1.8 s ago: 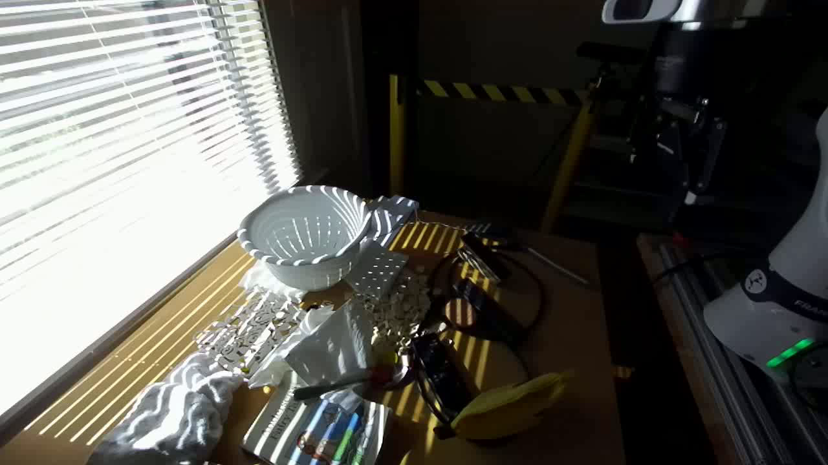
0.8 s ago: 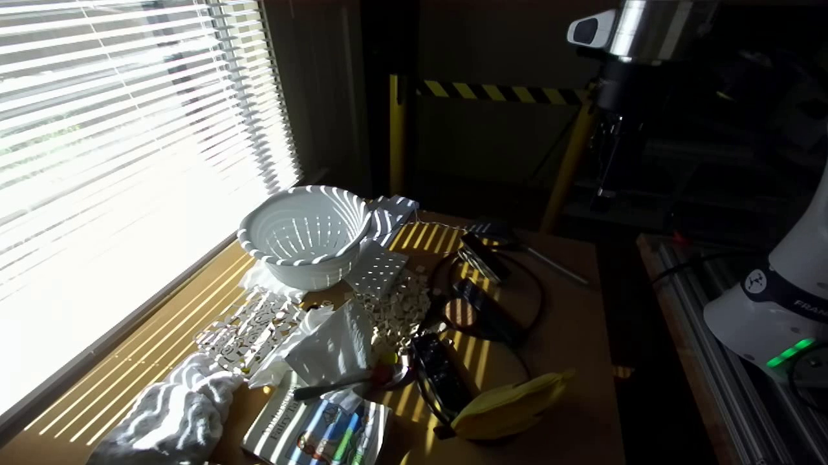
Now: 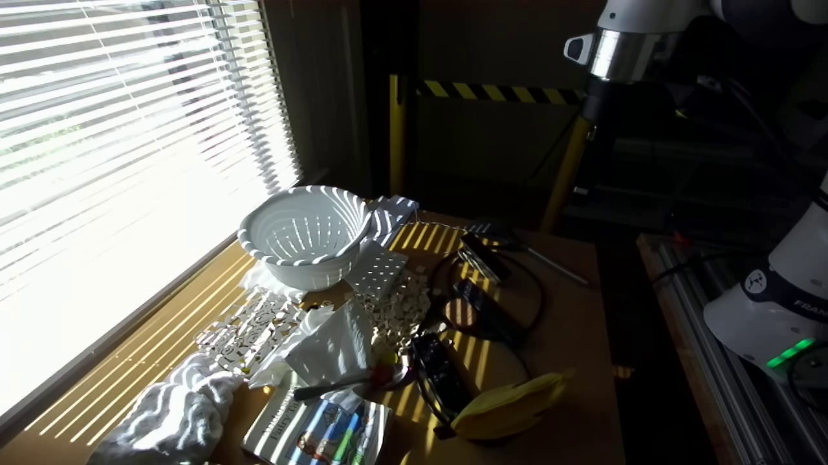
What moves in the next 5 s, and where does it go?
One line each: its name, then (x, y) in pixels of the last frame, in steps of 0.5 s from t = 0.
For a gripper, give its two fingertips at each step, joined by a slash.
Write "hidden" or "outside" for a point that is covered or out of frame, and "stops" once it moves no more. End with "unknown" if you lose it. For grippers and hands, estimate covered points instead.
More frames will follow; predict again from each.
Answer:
black spatula with metal handle: (523, 249) (523, 249) (523, 249) (523, 249) (523, 249) (523, 249) (523, 249) (523, 249) (523, 249) (535, 227) (528, 222)
gripper: (586, 175)/(574, 202) (575, 185)/(556, 202) (578, 205)/(557, 221) (572, 207)/(552, 222) (557, 230)/(534, 243) (545, 231)/(520, 244) (537, 229)/(516, 242) (533, 237)/(520, 247) (523, 248)/(520, 252) (538, 228)/(534, 232) (529, 225)/(527, 230)

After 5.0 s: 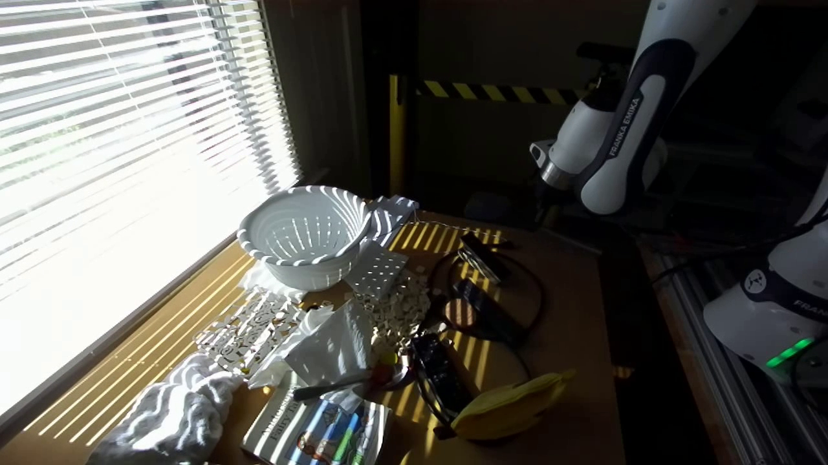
black spatula with metal handle: (528, 222) (520, 217) (511, 213) (502, 214) (493, 218) (488, 234) (484, 245) stops
gripper: (529, 225)/(527, 230) (518, 207)/(514, 212) (513, 211)/(508, 216) (509, 213)/(502, 218) (501, 213)/(494, 217) (494, 210)/(475, 223) (515, 201)/(487, 222) (532, 195)/(502, 210) (508, 202)/(477, 213) (496, 204)/(465, 213) (488, 213)/(459, 227)

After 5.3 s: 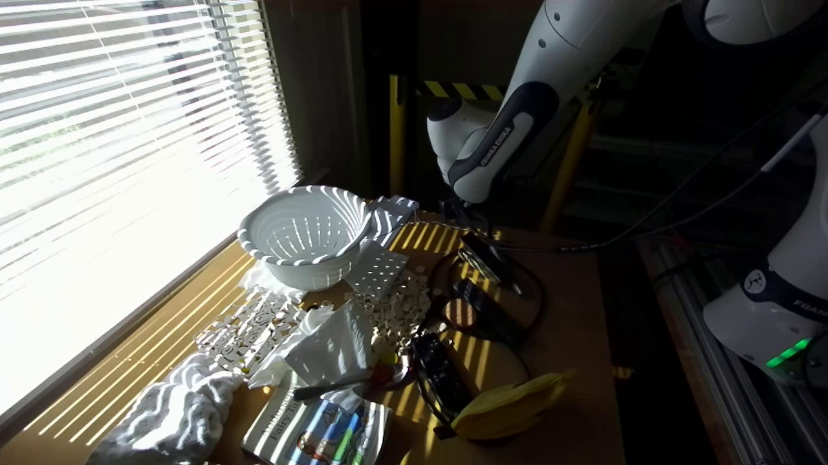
black spatula with metal handle: (485, 247) (485, 247) (484, 242) (485, 231) (488, 227) (482, 239) (473, 257) (469, 253) stops
black and silver stapler: (483, 258) (483, 258) (481, 259) (474, 262) (474, 262) (473, 267) (471, 273) stops
gripper: (487, 207)/(459, 222) (490, 199)/(471, 211) (484, 208)/(479, 211) (484, 205)/(483, 205) (489, 195)/(487, 196) (481, 192)/(480, 192) (459, 225)/(458, 225) (463, 229)/(461, 230) (486, 192)/(472, 191) (499, 200)/(472, 203) (506, 207)/(478, 212)

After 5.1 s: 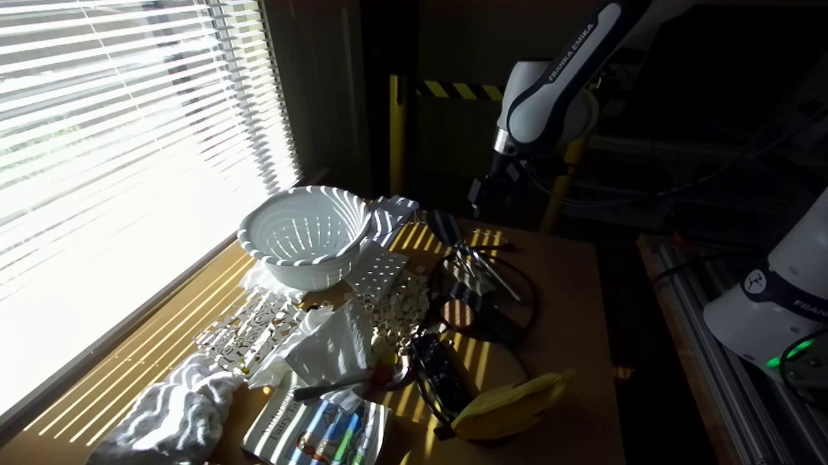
black spatula with metal handle: (468, 251) (468, 251) (468, 251) (468, 251) (468, 250) (468, 247) (480, 223) (482, 218) (467, 246) (462, 254) (462, 254)
gripper: (506, 211)/(478, 216) (501, 240)/(474, 252) (500, 245)/(473, 256) (490, 250)/(465, 260) (487, 255)/(470, 262) (480, 254)/(473, 257) (487, 229)/(482, 233) (493, 223)/(492, 228) (477, 248)/(476, 258) (484, 248)/(487, 271) (484, 248)/(495, 271)

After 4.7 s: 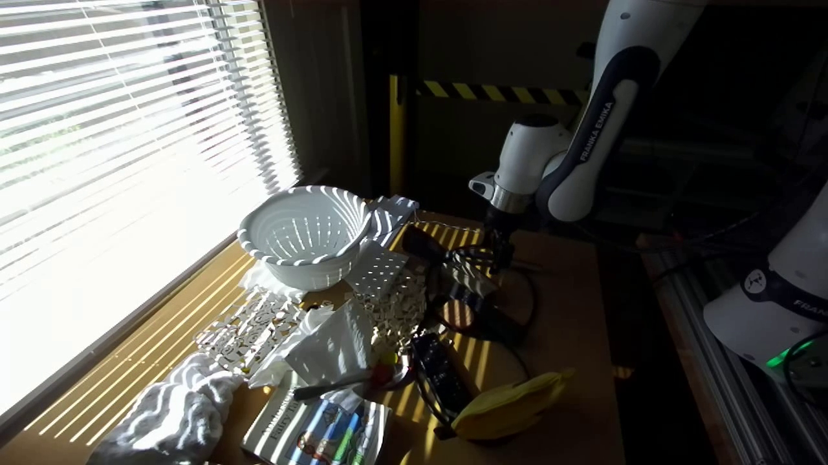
black spatula with metal handle: (462, 254) (462, 254) (462, 254) (462, 254) (462, 254) (461, 252) (469, 233) (475, 240) (476, 252) stops
gripper: (485, 248)/(493, 273) (487, 247)/(497, 269) (488, 249)/(492, 272) (484, 245)/(487, 269) (477, 255)/(479, 274) (472, 261)/(472, 266) (478, 254)/(478, 254) (489, 238)/(490, 246) (491, 235)/(494, 256) (492, 239)/(497, 262) (490, 247)/(493, 263)

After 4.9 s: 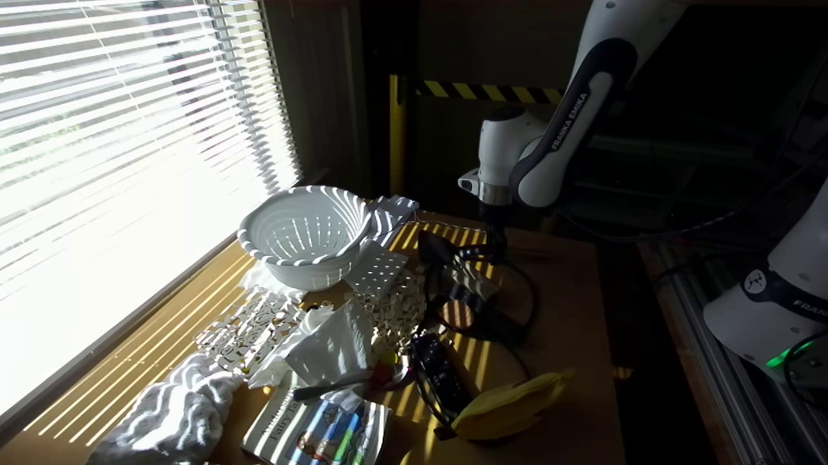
black spatula with metal handle: (476, 252) (475, 249) (476, 246) (487, 238) (497, 216) (485, 200) (470, 184) (455, 169) (451, 177) (443, 194) (436, 207)
gripper: (490, 246)/(494, 264) (487, 251)/(488, 257) (487, 248)/(488, 254) (501, 234)/(505, 239) (511, 209)/(517, 213) (512, 205)/(518, 209) (496, 184)/(503, 187) (471, 152)/(478, 155) (467, 157)/(474, 160) (452, 179)/(459, 181) (451, 192)/(456, 195)

